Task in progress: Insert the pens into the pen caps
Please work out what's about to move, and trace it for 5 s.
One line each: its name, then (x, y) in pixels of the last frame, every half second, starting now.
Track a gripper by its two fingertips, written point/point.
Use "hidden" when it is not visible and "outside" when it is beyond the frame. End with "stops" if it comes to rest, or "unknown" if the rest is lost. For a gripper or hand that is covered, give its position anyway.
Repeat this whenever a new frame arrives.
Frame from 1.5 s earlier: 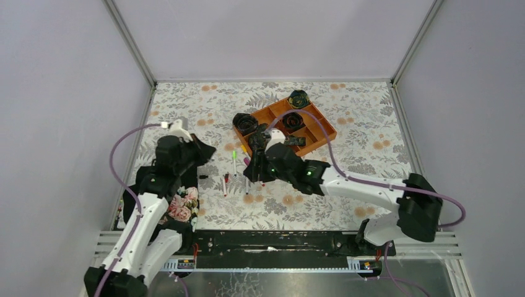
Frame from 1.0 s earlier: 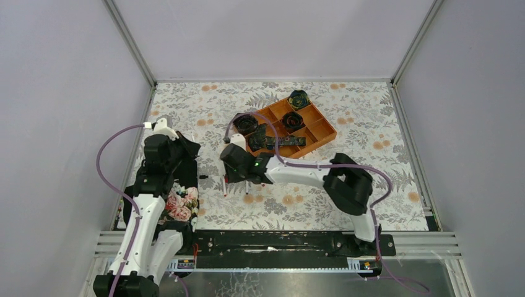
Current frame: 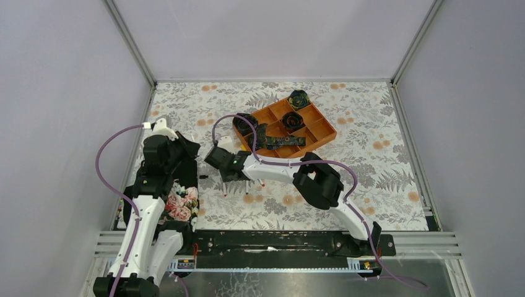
white pen with red tip: (194, 144) (215, 151) (235, 158) (242, 163) (243, 163) stops
red pen cap: hidden hidden (252, 141) (248, 138) (246, 140) (245, 143) (245, 145) (246, 147) (247, 149) stops
robot's left gripper: (198, 144)/(198, 144) (205, 145)/(205, 145) (240, 155)/(240, 155) (248, 163)/(248, 163) (248, 163)/(248, 163) (248, 163)/(248, 163) (248, 163)/(248, 163) (248, 163)/(248, 163) (249, 166)/(249, 166) stops
robot's right gripper: (227, 175)/(232, 173) (232, 173)/(232, 173) (258, 133)/(258, 133) (247, 129)/(247, 129) (244, 132)/(244, 132) (244, 136)/(244, 136) (244, 137)/(244, 137) (244, 138)/(244, 138) (246, 142)/(246, 142) stops

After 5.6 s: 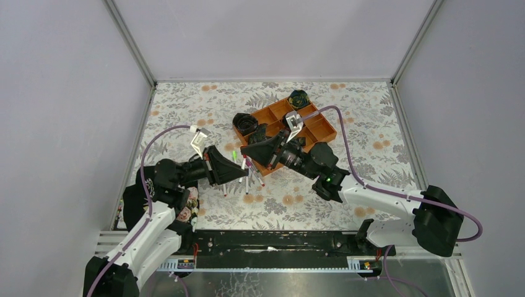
white pen with red tip: (242, 170) (242, 171) (243, 169) (241, 168) (238, 164) (233, 162) (232, 164) (228, 166) (228, 168) (237, 182) (242, 183)
red pen cap: (244, 156) (244, 157) (243, 156) (242, 155) (239, 151) (234, 148) (232, 151) (228, 153) (227, 156) (237, 171) (243, 172)
robot's left gripper: (248, 170)/(248, 171) (247, 170)/(247, 170) (248, 168)/(248, 168) (247, 167)/(247, 167) (243, 162)/(243, 162) (237, 159)/(237, 159) (235, 163)/(235, 163) (235, 166)/(235, 166) (233, 178)/(233, 177) (232, 178)/(240, 175) (221, 181)/(227, 179)
robot's right gripper: (243, 148)/(243, 148) (242, 149)/(242, 149) (244, 149)/(244, 149) (242, 150)/(242, 150) (239, 147)/(239, 147) (231, 145)/(231, 145) (231, 151)/(231, 151) (232, 154)/(233, 154) (248, 186)/(262, 177) (260, 184)/(276, 177) (263, 183)/(279, 177)

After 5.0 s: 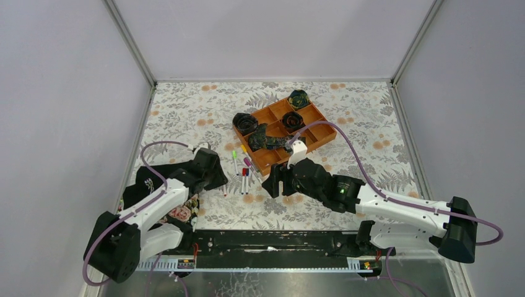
white pen with dark tip: (224, 186) (224, 186) (235, 182) (256, 177) (257, 180) (257, 180) (254, 179) (231, 166) (192, 143) hidden hidden
robot's left gripper: (221, 182)/(227, 180) (224, 187)/(226, 186) (240, 178)/(240, 178) (258, 179)/(258, 179) (260, 181)/(260, 181) (259, 180)/(261, 180) (261, 180)/(261, 181) (231, 147)/(232, 147) (192, 138)/(192, 138) (181, 141)/(181, 141) (174, 144)/(174, 144)
robot's right gripper: (263, 183)/(279, 177) (265, 185)/(281, 179) (263, 179)/(278, 176) (255, 175)/(266, 174) (256, 170)/(262, 170) (257, 169)/(257, 169) (254, 170)/(254, 170) (250, 169)/(259, 165) (223, 189)/(230, 182) (208, 184)/(214, 176) (201, 181)/(207, 171)

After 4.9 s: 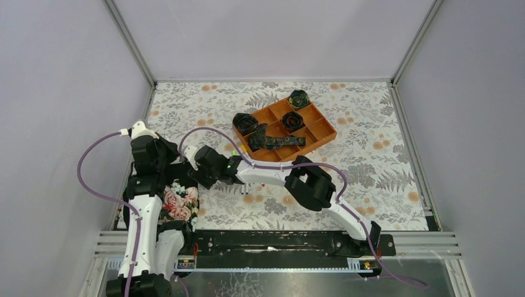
white pen with dark tip: hidden hidden (189, 144) (228, 156) (246, 159) stops
robot's left gripper: (174, 144)/(174, 144) (173, 144)/(173, 144) (184, 142)/(185, 142) (237, 152)/(237, 153) (252, 160)/(253, 160) stops
robot's right gripper: (201, 182)/(207, 171) (201, 179)/(205, 172) (215, 175)/(215, 175) (252, 141)/(252, 141) (256, 129)/(256, 129) (249, 130)/(249, 130) (248, 133)/(248, 133) (247, 136)/(247, 136) stops

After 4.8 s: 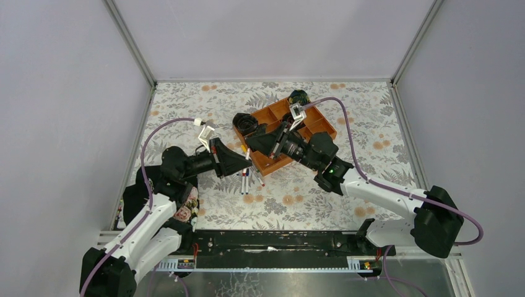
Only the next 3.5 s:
white pen with dark tip: (247, 161) (246, 162) (245, 163) (244, 163) (240, 163) (228, 159) (226, 183) (237, 191)
black pen cap: (249, 145) (248, 146) (246, 148) (245, 149) (241, 149) (228, 146) (228, 174) (237, 180)
robot's left gripper: (252, 160)/(252, 160) (252, 161)/(252, 161) (251, 161)/(251, 161) (250, 160)/(250, 160) (247, 162)/(247, 162) (233, 160)/(233, 160) (229, 185)/(231, 183) (217, 164)/(230, 157)
robot's right gripper: (247, 139)/(247, 139) (247, 140)/(247, 140) (245, 144)/(245, 144) (243, 145)/(243, 145) (242, 149)/(242, 149) (251, 170)/(267, 161) (293, 159)/(314, 157) (323, 152)/(344, 156)

